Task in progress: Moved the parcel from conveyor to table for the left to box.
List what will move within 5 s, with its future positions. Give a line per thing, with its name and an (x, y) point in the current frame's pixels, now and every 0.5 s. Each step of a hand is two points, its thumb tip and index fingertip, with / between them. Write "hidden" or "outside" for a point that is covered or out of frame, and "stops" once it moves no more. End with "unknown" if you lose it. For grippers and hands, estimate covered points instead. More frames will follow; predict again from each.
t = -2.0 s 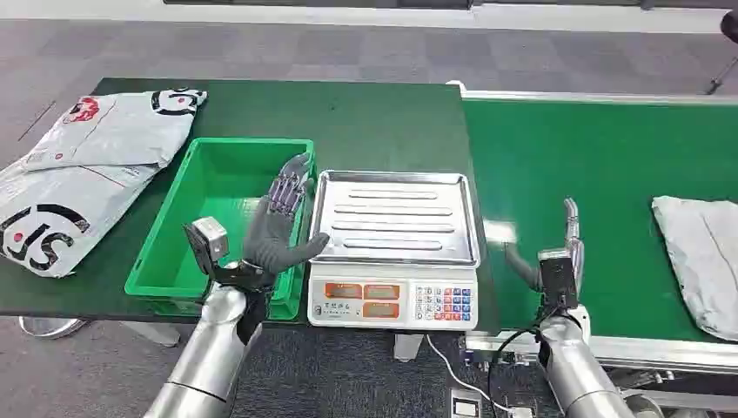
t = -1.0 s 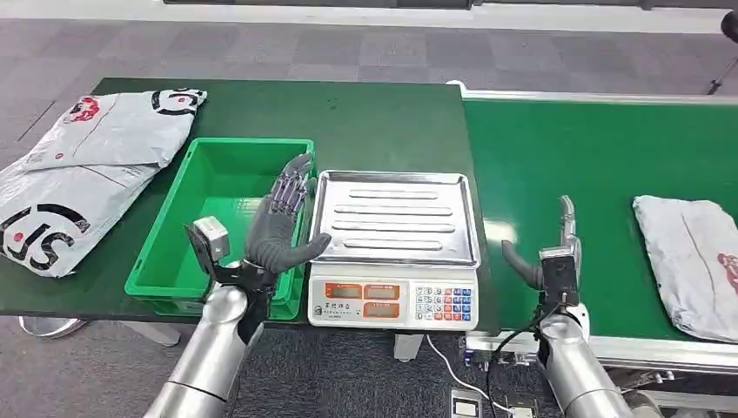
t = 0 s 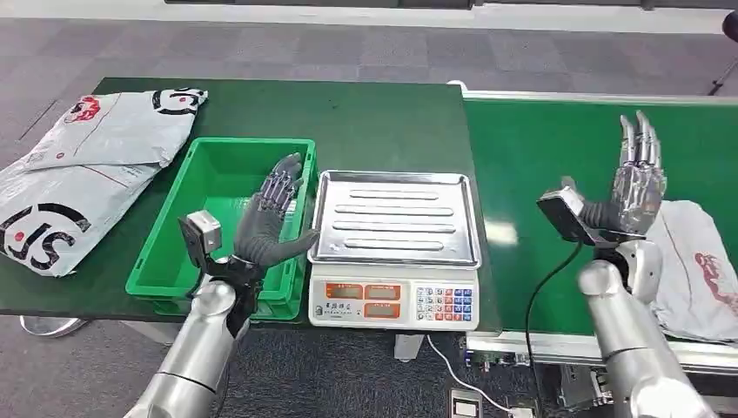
white plastic parcel: (676, 268) (665, 267) (655, 267) (646, 267) (636, 266) (625, 264) (615, 264) (604, 264) (594, 264) (584, 264) (572, 261)
right robot hand: (565, 178)/(624, 117) (657, 223)/(713, 184) (633, 271)/(688, 231) (622, 289)/(669, 249) (607, 299)/(659, 268) (593, 305)/(648, 276) (609, 283)/(640, 257) (596, 257)/(625, 238) (588, 259)/(616, 233) (574, 282)/(604, 245) (558, 309)/(585, 271)

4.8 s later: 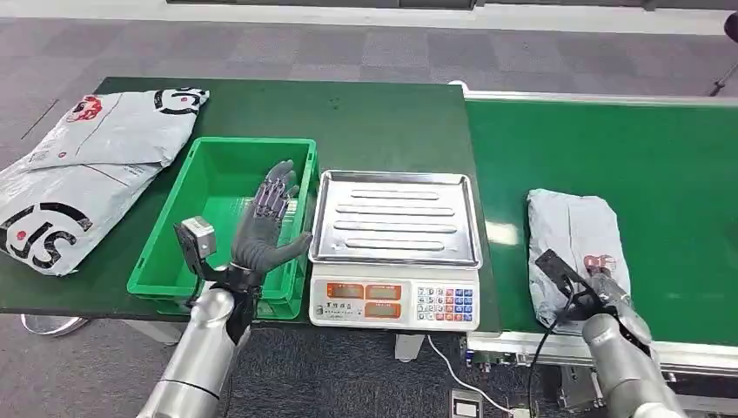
white plastic parcel: (579, 262) (560, 259) (555, 237) (565, 196) (609, 136) (558, 147) (435, 206) (388, 215) (387, 195) (373, 197) (364, 207)
white parcel with red logo: hidden hidden (736, 233) (734, 240) (731, 252) (729, 262) (727, 270) (725, 278) (722, 283) (718, 285) (713, 286)
left robot hand: (310, 234)/(291, 162) (311, 233)/(292, 161) (303, 237)/(284, 163) (298, 240)/(277, 164) (297, 241)/(275, 164) (300, 238)/(278, 162) (303, 236)/(281, 159) (305, 234)/(284, 158) (306, 233)/(286, 157) (310, 232)/(289, 154) (312, 231)/(292, 151)
right robot hand: (560, 312)/(593, 268) (553, 305)/(574, 275) (553, 270)/(573, 239) (568, 230)/(588, 205) (597, 212)/(628, 188) (553, 230)/(579, 202) (458, 259)/(464, 230) (424, 251)/(423, 223) (426, 232)/(425, 204) (400, 236)/(396, 208) (381, 245)/(370, 205)

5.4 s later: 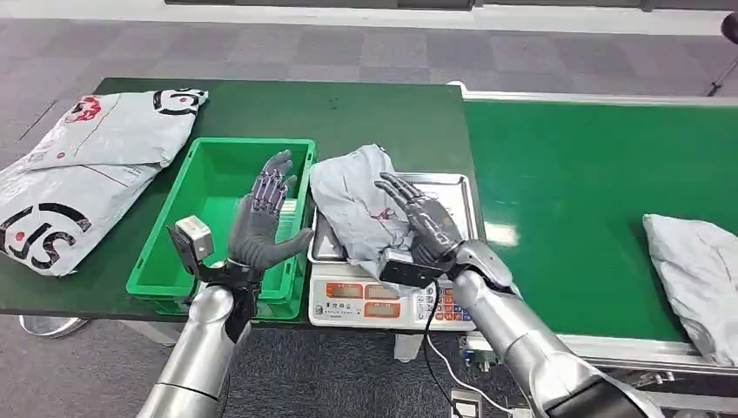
white plastic parcel: (370, 214) (381, 215) (385, 217) (382, 217) (379, 216) (375, 216) (370, 212) (351, 185) (308, 139) (261, 141) (250, 209)
white parcel with red logo: (708, 286) (700, 286) (692, 286) (682, 286) (673, 286) (664, 286) (654, 286) (644, 286) (633, 285) (621, 284) (609, 283)
left robot hand: (310, 231)/(289, 151) (311, 231)/(289, 153) (316, 231)/(294, 155) (348, 249)/(340, 183) (380, 266)/(385, 211) (403, 276)/(415, 232) (385, 247)/(378, 219) (360, 196)/(344, 180) (322, 178)/(313, 145) (282, 178)/(272, 148) (267, 210)/(252, 181)
right robot hand: (392, 247)/(377, 182) (432, 233)/(469, 162) (469, 214)/(548, 144) (471, 210)/(561, 141) (473, 206)/(574, 138) (474, 204)/(583, 137) (470, 209)/(577, 143) (470, 209)/(578, 141) (472, 202)/(585, 133) (473, 208)/(583, 143) (475, 213)/(580, 143)

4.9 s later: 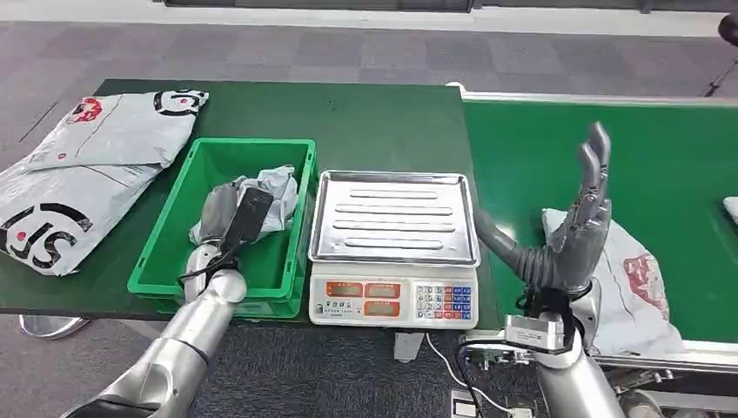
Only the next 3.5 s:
white parcel with red logo: (611, 283) (600, 282) (588, 281) (577, 280) (566, 280) (555, 280) (545, 279) (536, 279)
white parcel with red line: (733, 211) (731, 221) (729, 230) (727, 239) (725, 247) (723, 256) (719, 261) (714, 264)
left robot hand: (269, 212)/(254, 184) (262, 201)/(246, 173) (256, 190)/(239, 163) (267, 199)/(247, 158) (282, 212)/(260, 156) (297, 226)/(272, 153) (305, 230)/(283, 158) (311, 232)/(293, 164)
right robot hand: (476, 214)/(583, 144) (471, 212)/(566, 140) (466, 209)/(549, 135) (488, 223)/(559, 157) (517, 241)/(575, 185) (546, 259)/(592, 214) (547, 278)/(575, 242) (541, 298)/(550, 270)

